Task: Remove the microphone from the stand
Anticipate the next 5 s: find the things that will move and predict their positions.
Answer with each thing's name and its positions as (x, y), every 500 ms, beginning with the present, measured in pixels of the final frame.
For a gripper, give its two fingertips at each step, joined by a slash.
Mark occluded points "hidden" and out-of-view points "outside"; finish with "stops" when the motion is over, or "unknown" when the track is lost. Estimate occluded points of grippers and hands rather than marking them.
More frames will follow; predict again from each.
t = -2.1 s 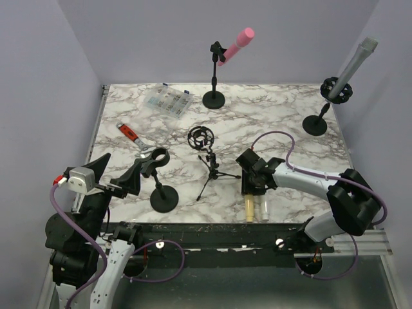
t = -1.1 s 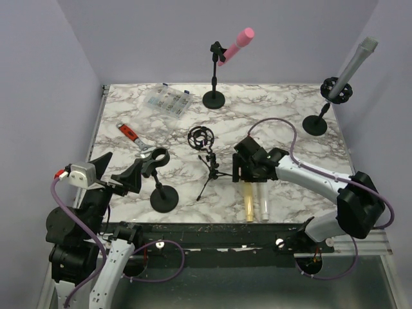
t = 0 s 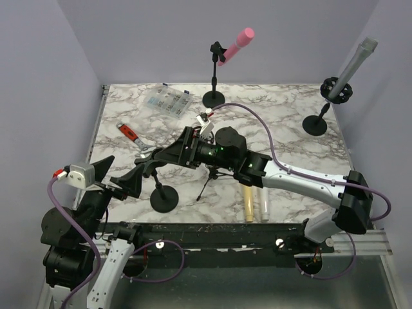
robot's left gripper: (116, 155)/(143, 161) (114, 156)/(141, 163) (114, 157)/(141, 164) (115, 158)/(142, 164) (115, 158)/(142, 164) (116, 158)/(142, 164) (118, 157)/(144, 163) (125, 151)/(150, 157) (130, 150)/(154, 156) (130, 149)/(154, 155) (140, 143)/(161, 148)
robot's right gripper: (156, 154)/(168, 159) (148, 156)/(162, 160) (149, 158)/(160, 162) (149, 162)/(159, 166) (151, 164)/(160, 168) (153, 173)/(166, 176) (148, 152)/(167, 149) (227, 66)/(249, 76) (232, 38)/(252, 48) (230, 41)/(243, 46) (228, 44)/(236, 46)

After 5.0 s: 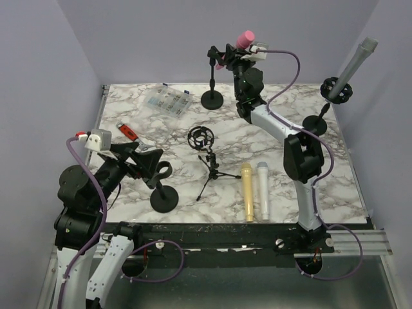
pink microphone: (236, 50) (237, 61) (246, 68) (250, 75) (252, 77) (252, 79) (260, 77) (274, 78) (280, 102) (283, 151) (284, 181)
black round-base stand with clip: (213, 80) (217, 108) (223, 118) (225, 123) (225, 124) stops
robot's left gripper: (140, 142)/(162, 148) (162, 120)/(180, 123) (183, 96)/(198, 102) (208, 86)/(221, 94) (220, 89)/(231, 99) (218, 85)/(231, 95) (226, 91)/(228, 93) (226, 91)/(229, 94) (227, 94)/(235, 102) (219, 95)/(236, 106) (192, 100)/(212, 114)
robot's right gripper: (228, 45)/(236, 46) (228, 55)/(236, 56) (236, 62)/(242, 62) (240, 71)/(245, 70) (241, 72)/(246, 72) (241, 73)/(246, 73) (242, 74)/(247, 74) (270, 68)/(278, 70) (274, 93)/(281, 96) (277, 148)/(285, 151) (282, 178)/(291, 179)

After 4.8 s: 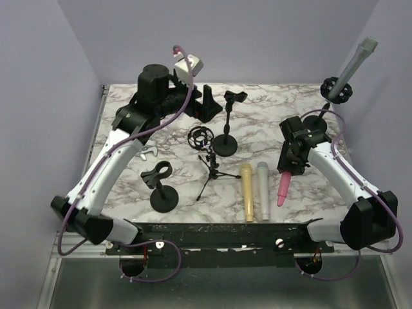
pink microphone: (286, 178) (282, 187) (281, 192) (282, 195) (282, 196) (279, 193) (275, 189) stops
robot's left gripper: (204, 96)/(223, 107) (187, 107)/(207, 120) stops
robot's right gripper: (282, 171)/(291, 174) (278, 186)/(287, 187) (278, 192)/(287, 192) (277, 192)/(288, 192) (278, 192)/(287, 192) (278, 191)/(286, 191) (270, 183)/(284, 183) (268, 170)/(285, 171) (241, 118)/(260, 126) (234, 85)/(246, 98) (230, 88)/(241, 98)

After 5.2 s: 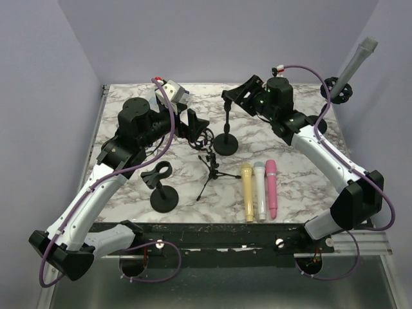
silver microphone: (353, 68) (353, 68) (353, 68) (353, 68) hidden hidden hidden hidden hidden (317, 78) (278, 150)
robot's left gripper: (189, 107)/(209, 121) (189, 107)/(209, 121) (189, 107)/(209, 121) (189, 107)/(209, 121) (192, 109)/(212, 123) (194, 110)/(214, 126) stops
robot's right gripper: (228, 93)/(236, 101) (230, 102)/(238, 108) (228, 111)/(237, 118) (235, 102)/(253, 109) (297, 72)/(322, 84) (345, 65)/(368, 80) (340, 69)/(361, 80) (343, 72)/(352, 76) (357, 54)/(367, 59) (297, 80)/(305, 82) (272, 159)/(281, 160)

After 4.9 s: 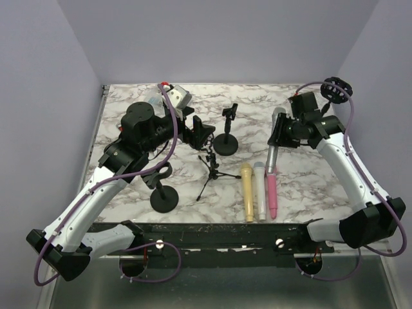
silver microphone: (275, 140) (285, 180) (285, 184) (284, 187) (284, 190) stops
robot's left gripper: (196, 111)/(215, 127) (198, 112)/(217, 128) (198, 112)/(217, 128) (198, 112)/(217, 128) (198, 112)/(217, 128) (198, 112)/(217, 128) (198, 112)/(217, 128) (199, 112)/(218, 128) (201, 114)/(219, 130) (203, 115)/(221, 132) (204, 116)/(222, 133)
robot's right gripper: (270, 141)/(278, 143) (282, 180)/(290, 181) (283, 186)/(291, 186) (283, 188)/(291, 188) (282, 193)/(290, 192) (279, 193)/(290, 193) (279, 192)/(292, 191) (279, 162)/(296, 163) (317, 95)/(334, 108) (348, 51)/(369, 68) (340, 65)/(352, 73)

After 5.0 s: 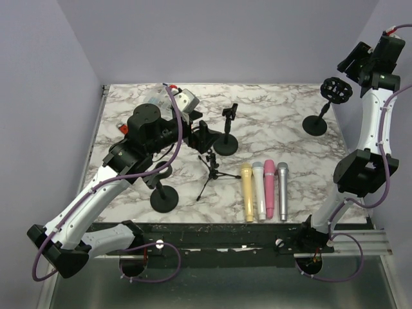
black round-base stand with shock mount: (326, 107) (326, 107) (325, 108) (325, 107) (325, 107) (323, 107) (321, 113) (320, 116) (321, 116) stops
robot's left gripper: (204, 116)/(222, 133) (205, 116)/(223, 133) (205, 117)/(223, 134) (206, 117)/(224, 134) (206, 117)/(224, 134) (206, 117)/(224, 134) (206, 117)/(224, 134) (207, 118)/(225, 135) (207, 118)/(225, 135) (207, 118)/(225, 135) (195, 114)/(215, 131)
robot's right gripper: (340, 65)/(352, 73) (339, 73)/(347, 78) (337, 76)/(343, 80) (339, 76)/(344, 80) (340, 76)/(344, 79) (340, 78)/(344, 81) (334, 88)/(338, 91) (329, 95)/(333, 98) (327, 93)/(338, 100) (328, 81)/(346, 92) (256, 112)/(277, 115)

